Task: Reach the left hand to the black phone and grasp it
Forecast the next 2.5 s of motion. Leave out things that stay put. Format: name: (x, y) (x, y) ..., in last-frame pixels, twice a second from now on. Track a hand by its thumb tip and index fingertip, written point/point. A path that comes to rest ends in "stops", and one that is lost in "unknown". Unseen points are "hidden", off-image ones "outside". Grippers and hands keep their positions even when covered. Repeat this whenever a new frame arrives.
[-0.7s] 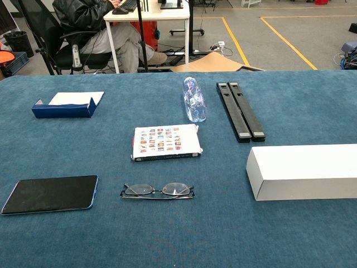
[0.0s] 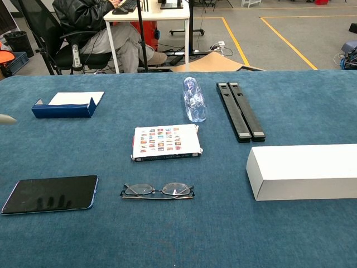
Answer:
black phone with teal back: (52, 194) (52, 194) (51, 191) (46, 192) (37, 205) (36, 205)
left robot hand: (0, 187)/(16, 121) (49, 214)/(76, 155) (55, 210)/(77, 162) (48, 210)/(72, 173) (31, 210)/(61, 188) (29, 192)/(62, 184)

